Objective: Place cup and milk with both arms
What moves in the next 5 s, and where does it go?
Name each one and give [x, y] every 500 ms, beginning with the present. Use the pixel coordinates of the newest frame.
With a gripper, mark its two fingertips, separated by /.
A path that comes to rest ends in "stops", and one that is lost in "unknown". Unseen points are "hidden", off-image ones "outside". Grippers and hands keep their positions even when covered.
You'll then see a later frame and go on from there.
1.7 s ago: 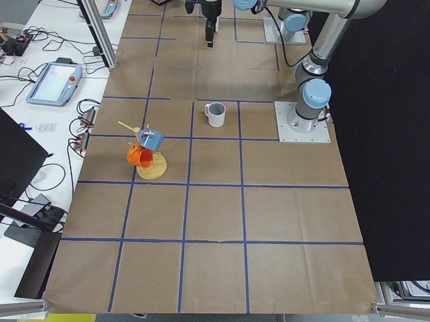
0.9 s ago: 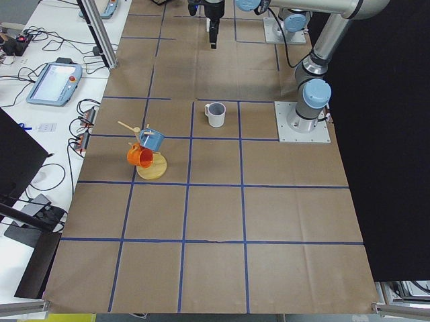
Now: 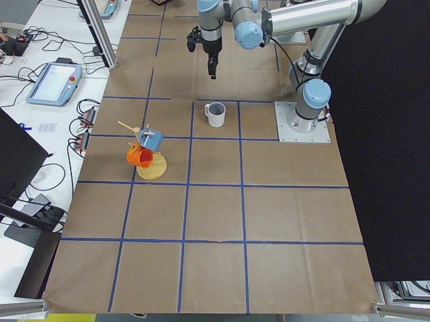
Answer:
white mug: [216, 115] [216, 115] [216, 115] [216, 115] [216, 115] [208, 110] [194, 96] [176, 74] [169, 69] [165, 66] [165, 66]
robot's left gripper: [214, 80]/[216, 65] [215, 105]/[218, 90] [211, 116]/[215, 103] [211, 120]/[214, 107] [212, 121]/[214, 112] [210, 116]/[211, 115] [195, 99]/[195, 98] [174, 75]/[174, 75] [165, 67]/[165, 66] stops

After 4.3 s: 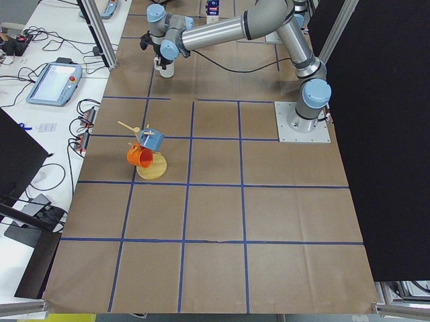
robot's left gripper: [164, 69]/[165, 68] [165, 69]/[165, 69] [166, 69]/[166, 68] [167, 68]/[169, 60] [175, 66]/[179, 54] [203, 64]/[206, 51] [231, 56]/[233, 43] [250, 63]/[250, 50] [249, 67]/[248, 52] [236, 58]/[237, 44] [233, 56]/[236, 42]
robot's right gripper: outside outside outside outside outside outside outside outside [211, 1]/outside [211, 5]/outside [210, 6]/outside

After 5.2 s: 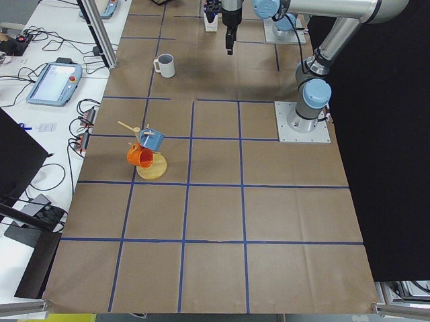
blue and white milk carton: [211, 15] [203, 11] [195, 8] [184, 14] [167, 34] [166, 42] [166, 46] stops
robot's right gripper: [209, 5]/[209, 1] outside outside [180, 3]/outside [164, 26]/[166, 20] [161, 40]/[163, 34] [163, 42]/[164, 36] [161, 39]/[163, 29] [165, 19]/[166, 8] outside outside

